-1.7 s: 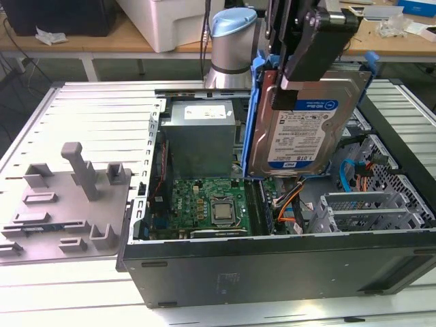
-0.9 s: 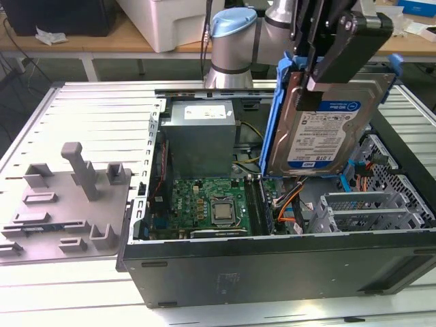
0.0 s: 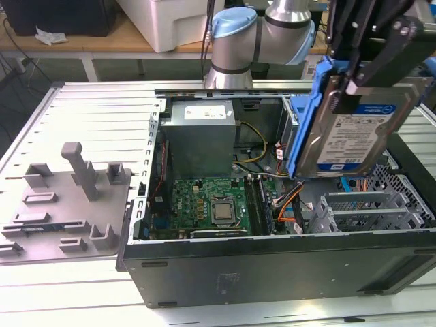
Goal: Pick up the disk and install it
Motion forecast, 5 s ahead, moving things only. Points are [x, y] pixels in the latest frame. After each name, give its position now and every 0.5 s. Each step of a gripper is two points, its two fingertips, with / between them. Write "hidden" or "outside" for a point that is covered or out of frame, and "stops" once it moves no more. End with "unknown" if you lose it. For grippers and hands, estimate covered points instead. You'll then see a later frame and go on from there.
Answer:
hard disk in blue caddy: [360, 125] [376, 127] [391, 129] [405, 131] [407, 135] [408, 138] [409, 142] [408, 144] [406, 148] [405, 150] [405, 151]
gripper: [331, 96]/[341, 111] [351, 99]/[361, 114] [381, 103]/[394, 119] [382, 104]/[394, 119] [384, 108]/[397, 123] [386, 111]/[399, 126] [386, 115]/[398, 131] [385, 118]/[397, 134] [385, 120]/[397, 136] [383, 123]/[395, 139] [383, 124]/[394, 140]

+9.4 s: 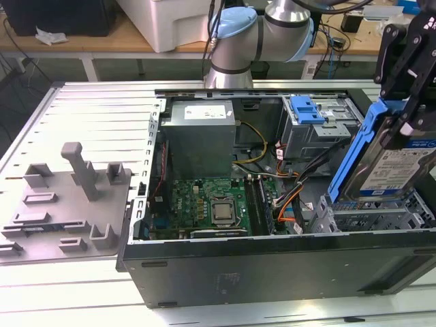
hard disk in blue caddy: [401, 156] [401, 157] [401, 157] [400, 158] [400, 159] [400, 159] [399, 160] [399, 161] [398, 162] [397, 163] [396, 165]
gripper: [379, 129]/[391, 145] [379, 130]/[391, 146] [378, 131]/[390, 146] [378, 131]/[390, 147] [378, 132]/[390, 148] [377, 133]/[389, 149] [377, 134]/[389, 150] [377, 135]/[388, 150] [376, 136]/[388, 151] [375, 137]/[387, 153] [375, 139]/[386, 154]

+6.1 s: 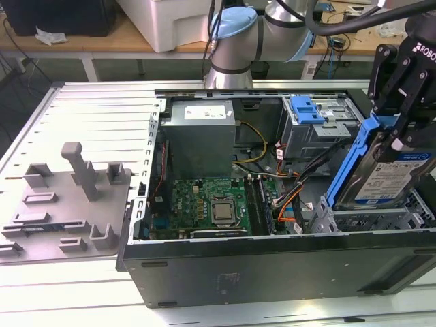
hard disk in blue caddy: [395, 167] [394, 169] [393, 170] [392, 172] [390, 174] [389, 176] [387, 178] [386, 180] [385, 181] [384, 183] [383, 184]
gripper: [373, 142]/[384, 158] [372, 144]/[383, 160] [371, 145]/[382, 161] [370, 147]/[380, 163] [369, 149]/[379, 164] [368, 151]/[378, 166] [366, 153]/[376, 169] [365, 155]/[375, 171] [364, 157]/[374, 173] [363, 159]/[372, 175] [362, 161]/[371, 176]

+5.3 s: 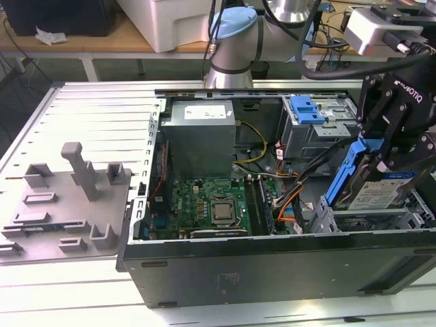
hard disk in blue caddy: [382, 185] [372, 199] [362, 213] [352, 227] stops
gripper: [362, 161]/[371, 176] [362, 161]/[371, 177] [361, 161]/[371, 177] [360, 157]/[374, 180] [360, 157]/[374, 180] [360, 157]/[374, 180] [360, 157]/[374, 180] [359, 157]/[374, 180] [359, 157]/[374, 180] [359, 155]/[372, 178] [358, 152]/[372, 175]

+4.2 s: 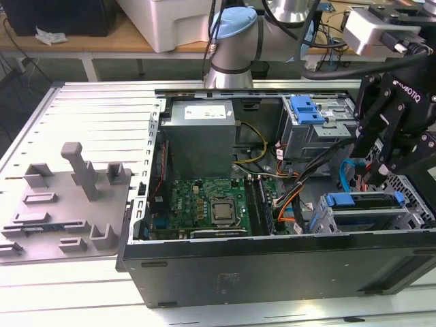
gripper: [359, 157]/[373, 180] [358, 154]/[372, 178] [360, 152]/[373, 175] [366, 157]/[380, 179] [368, 155]/[383, 176] [371, 153]/[386, 172] [374, 150]/[390, 169] [377, 149]/[391, 167] stops

